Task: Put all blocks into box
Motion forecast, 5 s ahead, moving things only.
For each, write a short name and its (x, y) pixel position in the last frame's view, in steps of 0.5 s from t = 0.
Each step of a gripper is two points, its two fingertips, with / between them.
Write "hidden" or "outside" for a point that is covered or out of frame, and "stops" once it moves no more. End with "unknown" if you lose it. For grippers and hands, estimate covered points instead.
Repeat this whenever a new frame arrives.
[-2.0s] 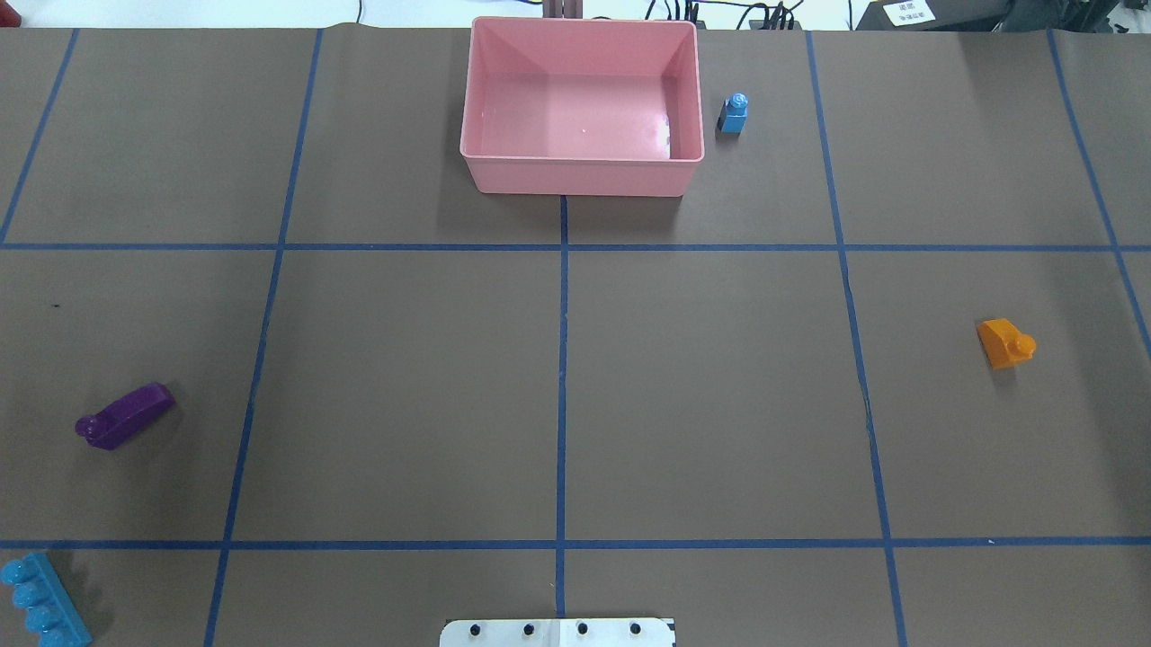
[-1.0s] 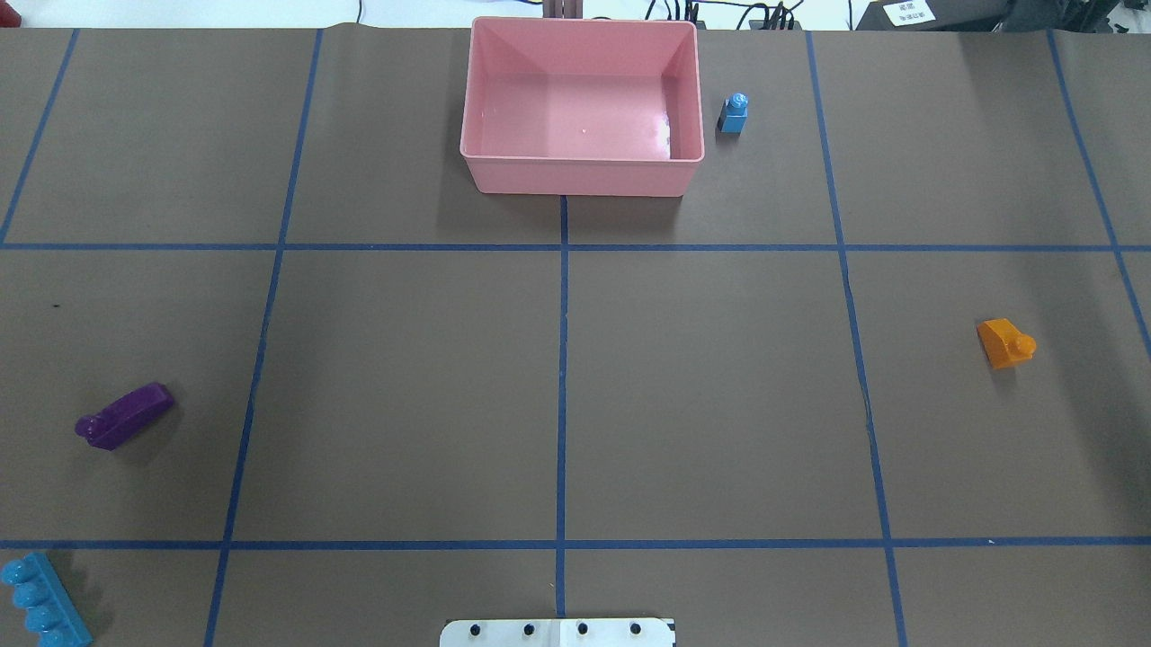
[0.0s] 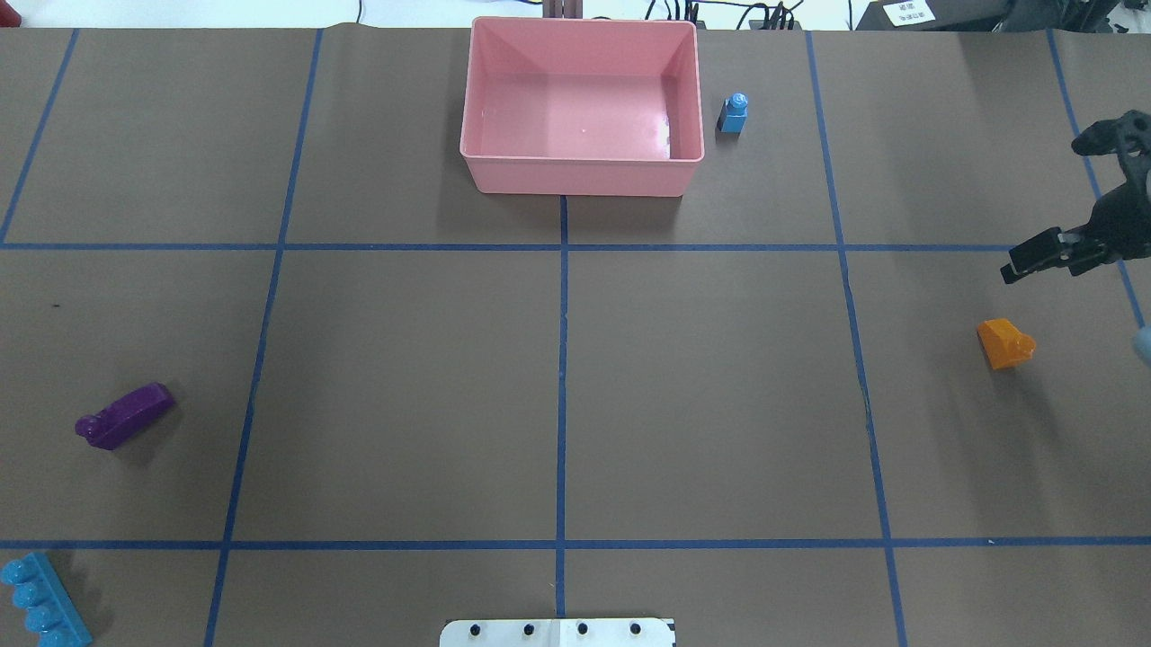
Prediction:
orange block: (1005, 343) (1005, 343) (1005, 343) (1017, 336) (1047, 316) (1073, 236) (1044, 158) (1005, 100) (973, 61) (927, 32) (828, 16)
robot's left gripper: outside outside outside outside outside (1, 271)/(46, 312) (43, 343)/(86, 384) (56, 364)/(100, 405) (73, 388)/(116, 429) (88, 400)/(127, 432) (121, 417)/(142, 427)
robot's right gripper: (1001, 277)/(1061, 271) (981, 333)/(1041, 322) (974, 353)/(1032, 340) (983, 358)/(1010, 352) (1018, 335)/(1041, 332) (1054, 254)/(1076, 253) (1013, 173)/(1035, 173) (976, 117)/(999, 119) (946, 77)/(969, 80) (899, 49)/(922, 54) (803, 26)/(827, 30)

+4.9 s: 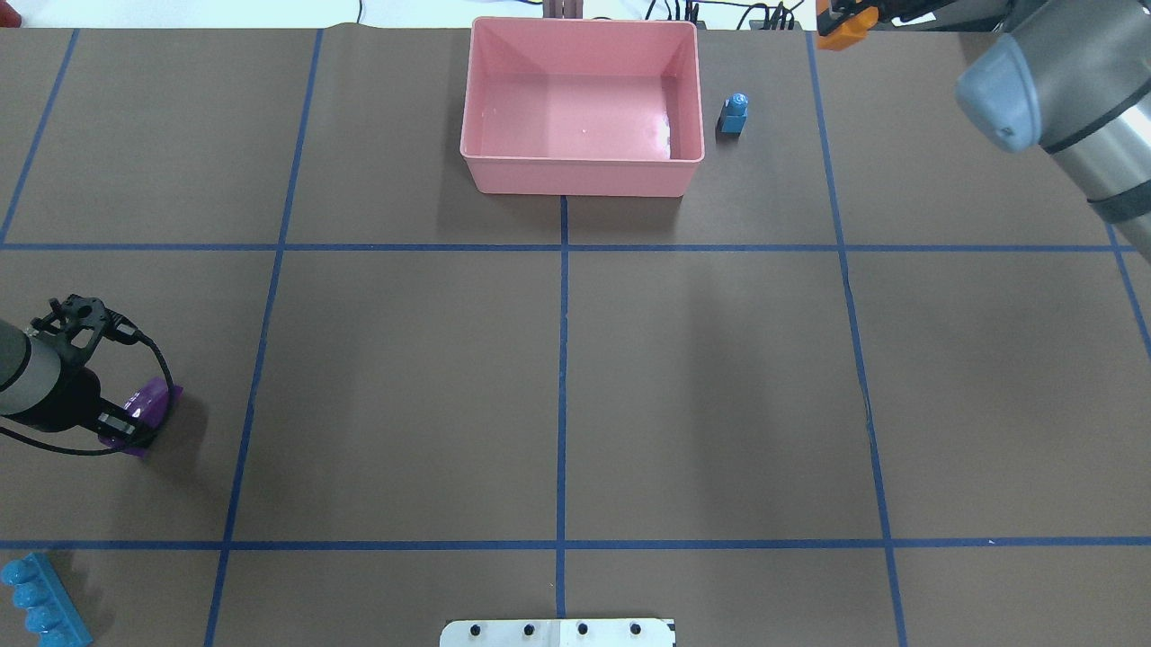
orange block: (845, 16) (723, 18) (646, 49) (614, 116) (608, 129) stops
purple block: (140, 417) (151, 408) (144, 351) (209, 236) (322, 93) (414, 60) (505, 35) (546, 31) (556, 41) (564, 55) (565, 78)
robot's left gripper: (118, 416)/(138, 426) (137, 417)/(157, 427) (128, 356)/(148, 363) (201, 248)/(223, 252) (318, 104)/(344, 101) (443, 13)/(469, 6) (522, 19)/(547, 13) (546, 34)/(572, 30) (555, 48)/(579, 45) (555, 51)/(580, 47) (544, 54)/(582, 49)
robot's right gripper: (820, 29)/(843, 33) (703, 23)/(728, 25) (626, 53)/(650, 51) (614, 45)/(673, 44) (678, 13)/(743, 18) (782, 24)/(847, 23) (777, 52)/(835, 46) (749, 78)/(804, 70) (743, 97)/(794, 87) (730, 94)/(781, 84) (713, 97)/(763, 87)

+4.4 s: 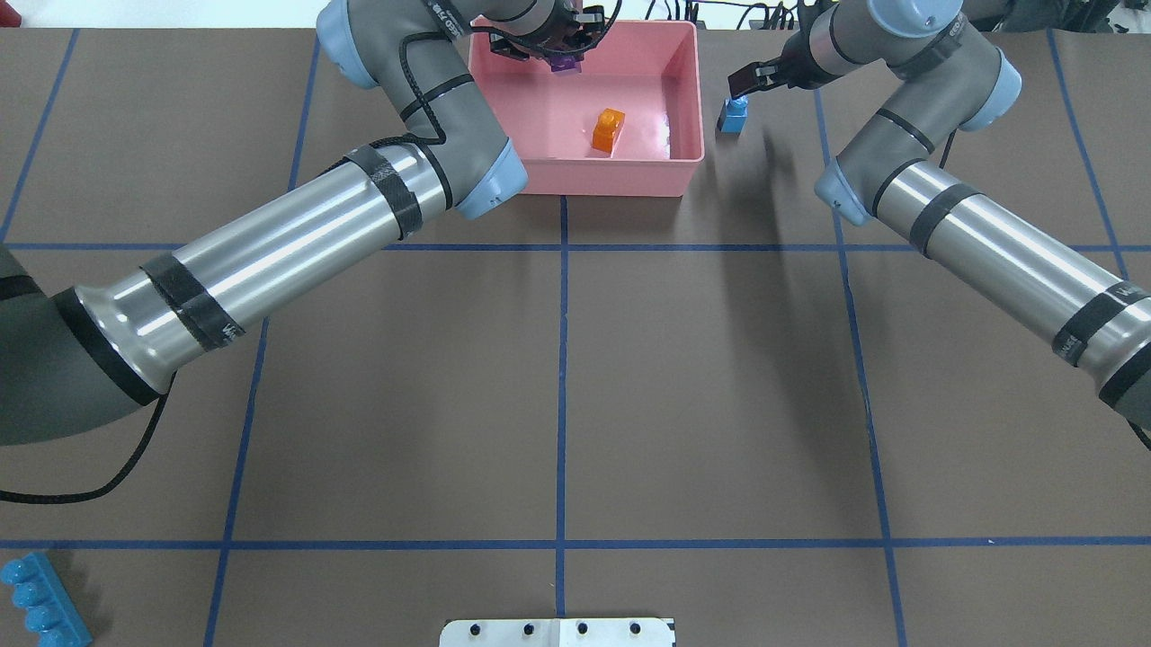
purple block: (563, 49) (565, 71) (567, 94) (568, 115) stops
small blue block: (734, 115) (734, 115) (734, 115) (734, 115) (734, 115) (733, 98) (728, 77) (709, 49) (689, 35) (668, 93) (655, 123)
robot's left gripper: (555, 50)/(580, 46) (551, 54)/(577, 50) (531, 52)/(596, 43) (537, 48)/(602, 40) (523, 40)/(591, 28) (357, 59)/(427, 43) (274, 98)/(346, 85) (157, 190)/(230, 187) (42, 278)/(112, 298) (17, 364)/(83, 394) outside/(20, 481)
robot's right gripper: (732, 93)/(783, 84) (718, 96)/(769, 87) (712, 101)/(763, 92) (710, 104)/(757, 95) (717, 103)/(740, 99) (719, 99)/(738, 96) (717, 60)/(737, 57) (715, 3)/(737, 1) (666, 15)/(689, 14) (623, 44)/(654, 41) (611, 8)/(676, 11)

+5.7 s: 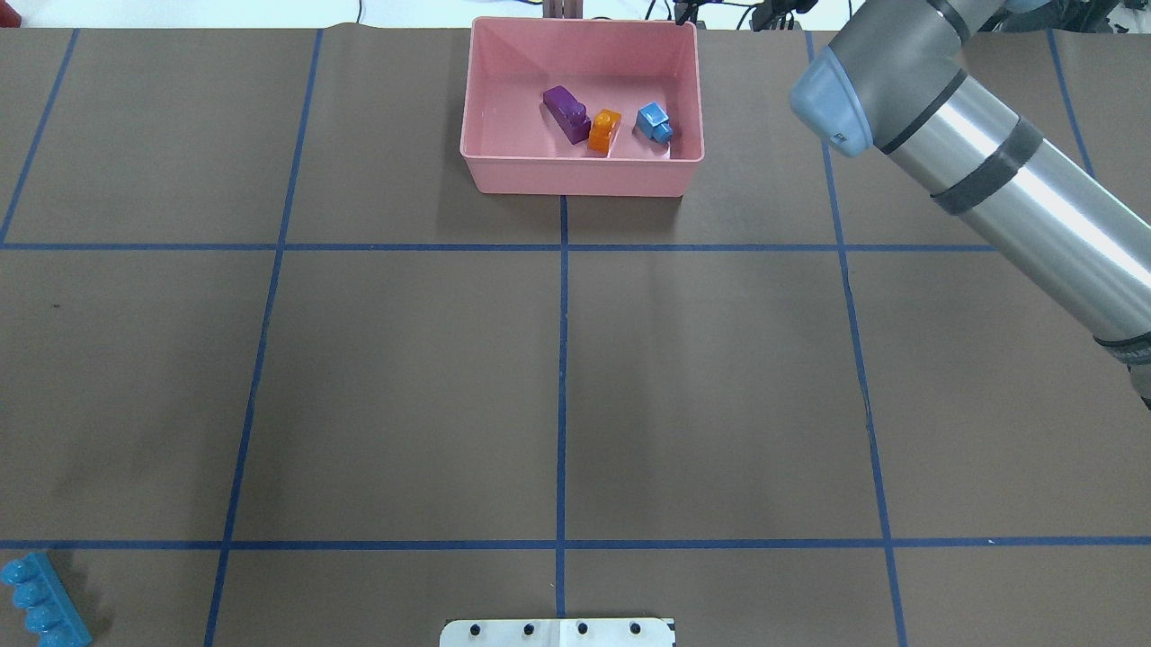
long blue four-stud block: (47, 602) (47, 602) (47, 602) (47, 602) (47, 602) (47, 602) (47, 602) (47, 602) (53, 593) (132, 519) (232, 416)
robot's left gripper: outside outside/(1, 499) outside/(43, 547) outside/(65, 582) outside/(78, 594) outside/(82, 594) outside/(69, 599) (20, 622)/(54, 609) (20, 623)/(53, 610) (116, 542)/(143, 527) (257, 396)/(279, 379)
robot's right gripper: (681, 15)/(751, 23) (692, 19)/(762, 27) (696, 15)/(768, 22) (706, 16)/(777, 23) (770, 43)/(839, 47) (846, 59)/(913, 60) (872, 65)/(939, 65) (904, 66)/(969, 64) (967, 96)/(1032, 95) (1042, 155)/(1107, 152) (1115, 251)/outside

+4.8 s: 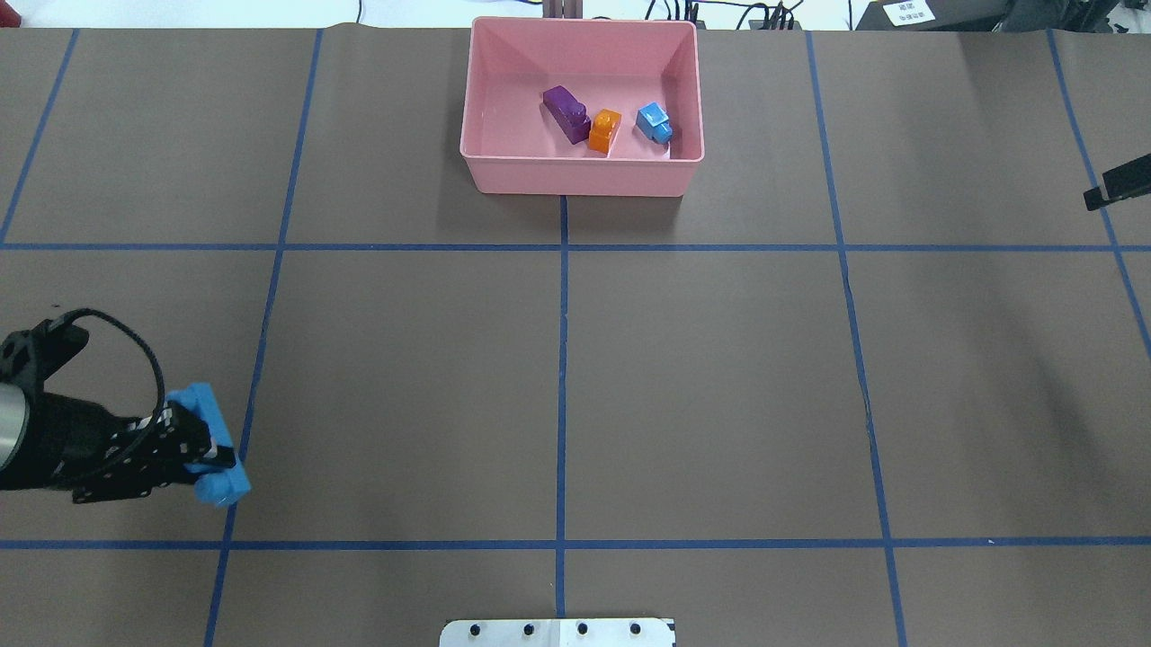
long blue four-stud block: (207, 444) (265, 378) (323, 311) (376, 252) (379, 252) (382, 251) (384, 250) (380, 251) (383, 250) (434, 211) (496, 160)
robot's left gripper: (199, 462)/(222, 446) (319, 332)/(339, 315) (364, 284)/(384, 266) (379, 271)/(399, 253) (381, 271)/(402, 253) (386, 270)/(406, 253) (386, 269)/(407, 251) (383, 270)/(403, 252) (384, 269)/(405, 251) (420, 248)/(440, 230) (499, 184)/(520, 165)
robot's right gripper: (1082, 206)/(1147, 202) outside outside outside outside outside outside outside outside outside outside

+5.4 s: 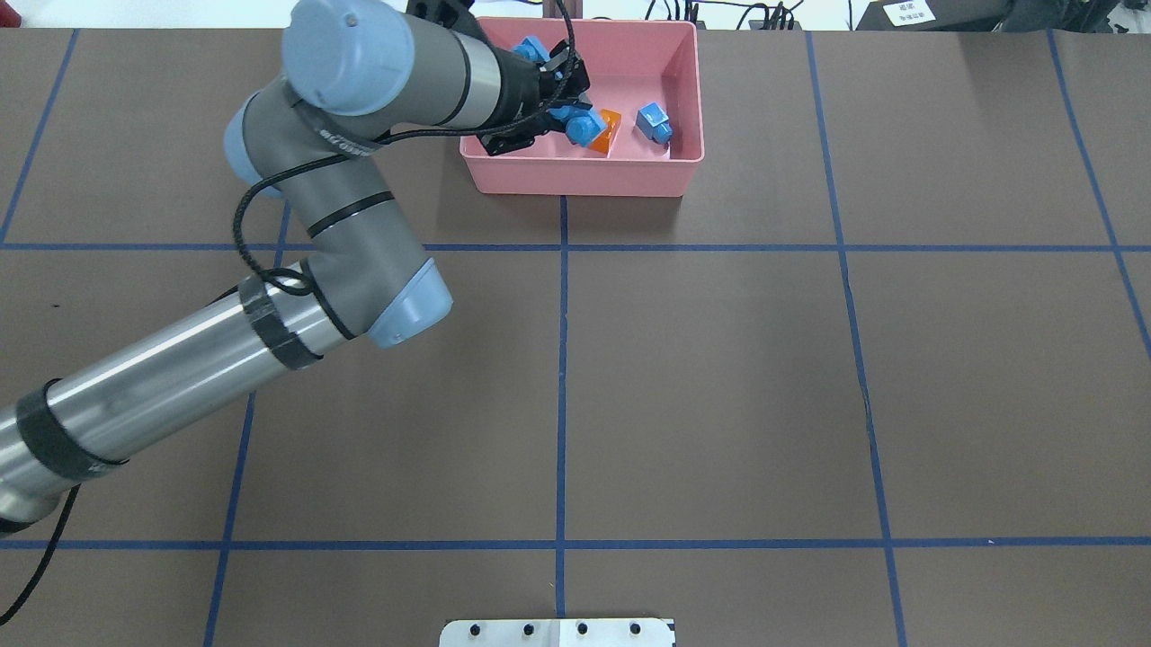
orange block: (604, 129) (604, 129) (603, 132) (601, 140) (601, 142) (601, 142) (601, 142) (601, 142) (601, 142) (601, 142) (588, 154)
long blue four-stud block: (559, 92) (593, 51) (594, 87) (597, 84) (599, 79) stops
green block: hidden hidden hidden hidden hidden hidden (923, 4) (848, 21) (726, 48) (606, 76) (597, 100)
robot's left gripper: (563, 115)/(584, 96) (603, 72)/(623, 53) (594, 61)/(617, 37) (563, 51)/outside (536, 9)/outside outside outside (111, 85)/(185, 61) (45, 121)/(125, 109) (27, 123)/(109, 116) (13, 134)/(96, 130)
robot's right gripper: outside outside outside outside outside outside (1013, 27)/(1039, 25) outside outside (593, 53)/(627, 52) (584, 31)/(654, 31)

